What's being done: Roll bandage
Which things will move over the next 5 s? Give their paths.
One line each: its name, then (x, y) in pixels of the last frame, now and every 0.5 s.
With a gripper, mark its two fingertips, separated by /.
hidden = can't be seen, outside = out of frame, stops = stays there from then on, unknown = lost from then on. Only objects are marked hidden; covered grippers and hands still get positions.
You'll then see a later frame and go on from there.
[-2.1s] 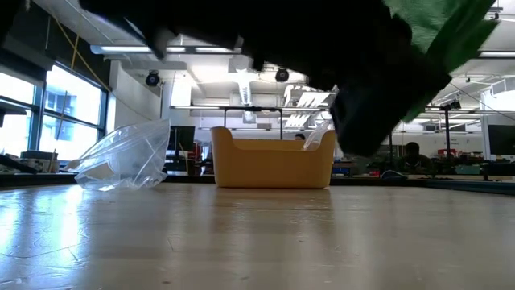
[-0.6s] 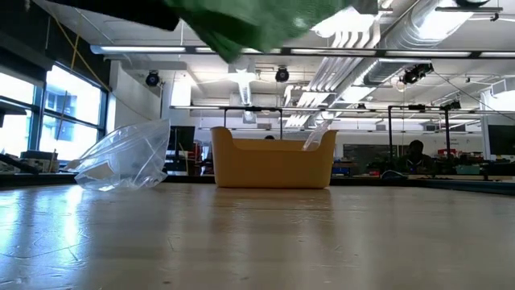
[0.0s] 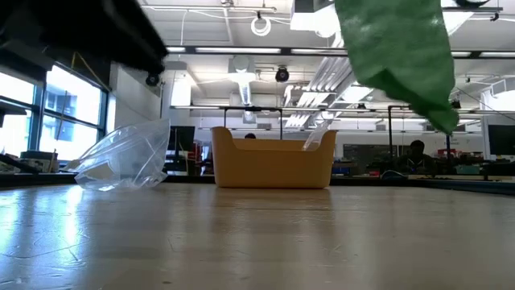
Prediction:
green bandage roll: (398, 50) (382, 80) (394, 128) (425, 187) (424, 189) (423, 190) (423, 190) (424, 191) (427, 192) stops
robot's left gripper: (168, 57)/(163, 75) (211, 10)/(207, 7) (183, 59)/(175, 55) (224, 62)/(213, 48) (272, 52)/(271, 12) (356, 133)/(364, 128) (427, 154)/(447, 163) (412, 179)/(428, 190) (414, 178)/(431, 190) (418, 200)/(434, 215) (418, 212)/(427, 220)
robot's right gripper: outside (374, 57)/(375, 57) (389, 95)/(391, 95) (449, 172)/(441, 167) outside outside outside/(498, 163) (489, 216)/(444, 194) (483, 208)/(472, 204) outside/(493, 204) (497, 199)/(451, 187)

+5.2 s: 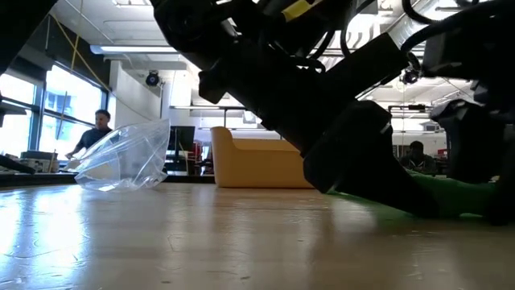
green bandage roll: (430, 193) (441, 193) (448, 196) (453, 167) (450, 108) (447, 107) (447, 107) (443, 103) (441, 103) (440, 103) (435, 107)
robot's left gripper: (421, 213)/(430, 222) (381, 209)/(384, 220) (327, 208)/(322, 221) (410, 57)/(426, 52) outside outside outside outside outside outside outside
robot's right gripper: (486, 225)/(447, 208) (477, 218)/(464, 213) outside/(475, 215) outside outside/(513, 14) (507, 5)/(486, 18) (511, 5)/(489, 18) outside/(475, 6) (479, 1)/(464, 14) outside/(461, 11) outside/(457, 2)

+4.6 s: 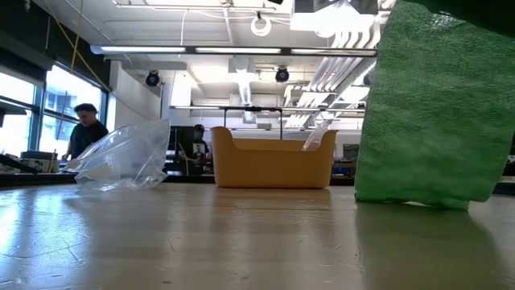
green bandage roll: (439, 103) (433, 109) (380, 101) (349, 96) (350, 100) (345, 102) (345, 101) (374, 90) (372, 89) (393, 94) (399, 91)
robot's left gripper: outside outside (339, 14)/(339, 13) outside outside outside outside outside outside outside outside
robot's right gripper: outside/(461, 9) outside/(456, 4) outside outside outside outside outside outside outside outside outside

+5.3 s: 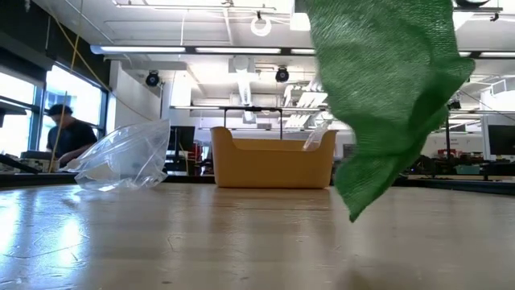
green bandage roll: (385, 85) (399, 97) (401, 85) (397, 75) (392, 63) (386, 51) (372, 37) (410, 22) (342, 26) hidden hidden

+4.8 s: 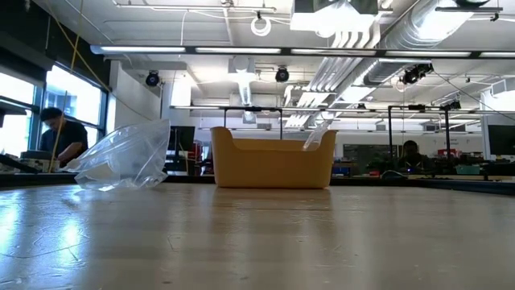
green bandage roll: hidden hidden hidden hidden hidden hidden (296, 6) (299, 14) (326, 23) (372, 31) hidden
robot's right gripper: outside outside outside outside outside outside outside outside (291, 142)/(291, 142) (327, 57)/(325, 62) outside

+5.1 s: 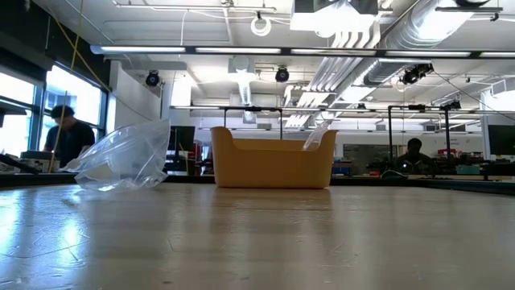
green bandage roll: hidden (293, 18) hidden hidden hidden (274, 18) (269, 8) hidden hidden hidden hidden

